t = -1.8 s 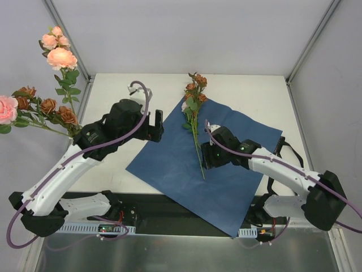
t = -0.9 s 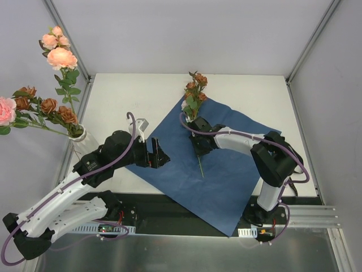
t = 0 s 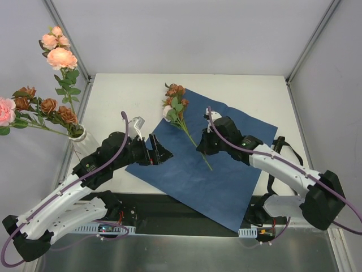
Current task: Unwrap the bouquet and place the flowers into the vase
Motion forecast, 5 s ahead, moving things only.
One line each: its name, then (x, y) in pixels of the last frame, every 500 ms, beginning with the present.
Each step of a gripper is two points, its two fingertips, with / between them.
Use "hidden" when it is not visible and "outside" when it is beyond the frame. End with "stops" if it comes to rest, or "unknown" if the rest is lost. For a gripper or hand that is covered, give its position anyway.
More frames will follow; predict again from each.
brown rose stem: (181, 117) (178, 123) (178, 124) (179, 121) (180, 116) (193, 104) (193, 107) (185, 116) (182, 120) (165, 109) (124, 90)
pale pink flower stem: (184, 133) (181, 143) (181, 148) stops
robot's left gripper: (157, 154)/(172, 154) (161, 153)/(175, 153) (159, 157)/(172, 157) (158, 160)/(171, 160) (159, 161)/(172, 160) (160, 156)/(173, 156) (174, 137)/(184, 138) (181, 135)/(188, 136) (183, 136)/(185, 136) (180, 135)/(181, 136) (130, 109)/(130, 109)
robot's right gripper: (198, 149)/(198, 149) (195, 161)/(199, 159) (185, 146)/(189, 144) (184, 147)/(185, 147) (190, 140)/(190, 140) (205, 124)/(205, 124) (197, 150)/(197, 150) (192, 158)/(192, 158) (189, 161)/(189, 161) (186, 164)/(195, 157) (201, 160)/(213, 151)

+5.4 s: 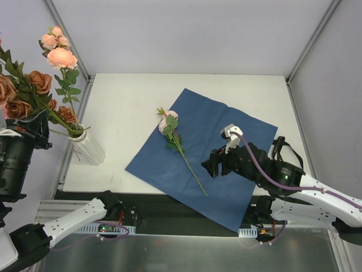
brown rose stem: (31, 95) (51, 79) (53, 77) (59, 78) (55, 79) (46, 79) (43, 79) (66, 77) (83, 90) (96, 101) (109, 113)
robot's left gripper: (45, 107)/(46, 107) (57, 107)/(58, 107) (59, 102)/(60, 102) (63, 105)/(64, 105) (62, 105)/(62, 105) (59, 102)/(60, 102) (58, 106)/(59, 106) (71, 101)/(72, 101) (80, 112)/(80, 112) (71, 121)/(86, 117) (76, 126)/(98, 122)
robot's right gripper: (202, 163)/(215, 154) (202, 164)/(215, 156) (203, 164)/(216, 156) (206, 165)/(219, 157) (207, 164)/(220, 157) (206, 166)/(219, 159) (202, 169)/(215, 161) (201, 170)/(215, 162) (202, 172)/(215, 164) (195, 176)/(208, 168) (189, 181)/(201, 172)

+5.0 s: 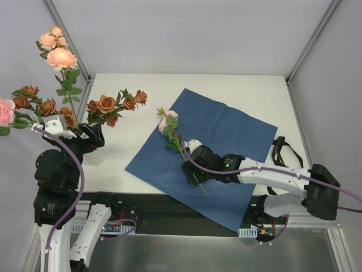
pale pink flower stem: (179, 147) (179, 147) (179, 147) (179, 147) (179, 147) (183, 136) (192, 119) (198, 112) (204, 109) (202, 110) (150, 76)
robot's left gripper: (76, 127)/(98, 122) (123, 132)/(133, 134) (112, 119)/(128, 118) (87, 119)/(108, 117) (93, 143)/(112, 145) (113, 141)/(127, 146) (144, 134)/(149, 135) (187, 130)/(195, 135) (201, 125)/(210, 129) (203, 123)/(204, 124) (152, 98)/(153, 98)
robot's right gripper: (188, 181)/(201, 172) (185, 180)/(198, 171) (185, 178)/(198, 170) (187, 178)/(200, 170) (186, 167)/(190, 164) (191, 162)/(191, 162) (199, 150)/(199, 150) (203, 151)/(203, 151) (206, 153)/(206, 153) (201, 160)/(211, 150) (208, 159)/(222, 150)

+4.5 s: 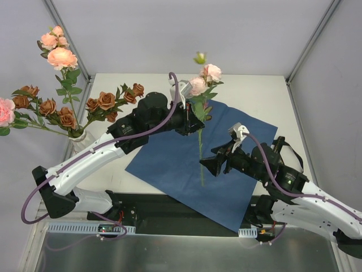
brown rose stem: (109, 110) (109, 110) (100, 109) (90, 110) (87, 110) stops
pale pink flower stem: (203, 110) (151, 76) (122, 69) (68, 72) (36, 86) (34, 85) (49, 77) (54, 80) (52, 88) (50, 104) (55, 112)
robot's left gripper: (204, 123)/(204, 124) (153, 99)/(154, 99) (120, 81)/(121, 82) (83, 82)/(84, 82) (59, 99)/(60, 99) (46, 99)/(48, 99) (58, 92)/(60, 92) (60, 94)/(61, 94) (60, 103)/(61, 103) (59, 116)/(59, 116) (64, 123)/(68, 121)
robot's right gripper: (200, 160)/(211, 150) (208, 159)/(222, 150) (212, 161)/(227, 152) (215, 163)/(229, 154) (215, 163)/(229, 155) (213, 163)/(228, 156) stops

